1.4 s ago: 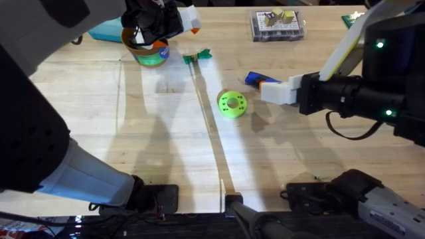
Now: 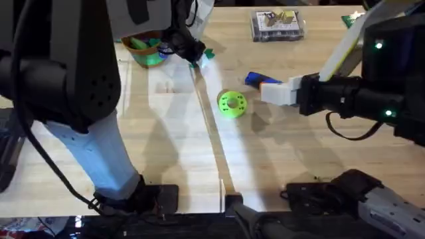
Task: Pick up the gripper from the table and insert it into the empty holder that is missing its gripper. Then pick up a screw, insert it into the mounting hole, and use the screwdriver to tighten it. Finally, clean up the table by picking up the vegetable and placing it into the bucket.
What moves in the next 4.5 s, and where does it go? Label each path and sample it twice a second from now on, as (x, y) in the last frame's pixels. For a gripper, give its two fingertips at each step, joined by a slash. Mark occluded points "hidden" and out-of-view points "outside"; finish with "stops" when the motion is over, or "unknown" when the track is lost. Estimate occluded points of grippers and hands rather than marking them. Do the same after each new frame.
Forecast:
green toy vegetable: (200, 57) (169, 42) (139, 27) (148, 38) stops
left gripper: (202, 60)/(195, 54) (173, 42)/(165, 39) (143, 25)/(135, 25) (149, 41)/(117, 40) (136, 50)/(97, 47) (129, 55)/(85, 52) (130, 55)/(86, 52) (134, 58)/(87, 56) (137, 62)/(86, 62) (139, 65)/(85, 68)
right gripper: (260, 88)/(261, 84) (260, 88)/(261, 84) (260, 88)/(261, 84) (267, 82)/(268, 77) (278, 70)/(280, 65) (286, 63)/(287, 57) (285, 63)/(286, 57) (290, 65)/(311, 59) (297, 68)/(330, 63) (303, 72)/(335, 68)

